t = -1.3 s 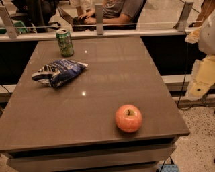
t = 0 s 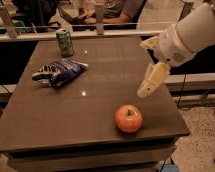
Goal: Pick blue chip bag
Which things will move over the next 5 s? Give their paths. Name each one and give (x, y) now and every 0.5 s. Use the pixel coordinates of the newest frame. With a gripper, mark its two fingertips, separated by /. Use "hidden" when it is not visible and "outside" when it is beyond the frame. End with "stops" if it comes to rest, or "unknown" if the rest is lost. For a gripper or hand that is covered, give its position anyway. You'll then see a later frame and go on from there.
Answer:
blue chip bag: (59, 73) (59, 73) (59, 73) (59, 73) (59, 73) (59, 73) (59, 73) (57, 72) (57, 73) (57, 71) (55, 63)
robot gripper: (141, 44)/(140, 95) (111, 44)/(111, 93) (100, 44)/(100, 93) (92, 44)/(92, 91) (78, 43)/(81, 89) (65, 46)/(67, 90) (55, 49)/(56, 91) (50, 58)/(50, 84) (50, 64)/(51, 80) (50, 62)/(50, 72) (50, 52)/(49, 61)

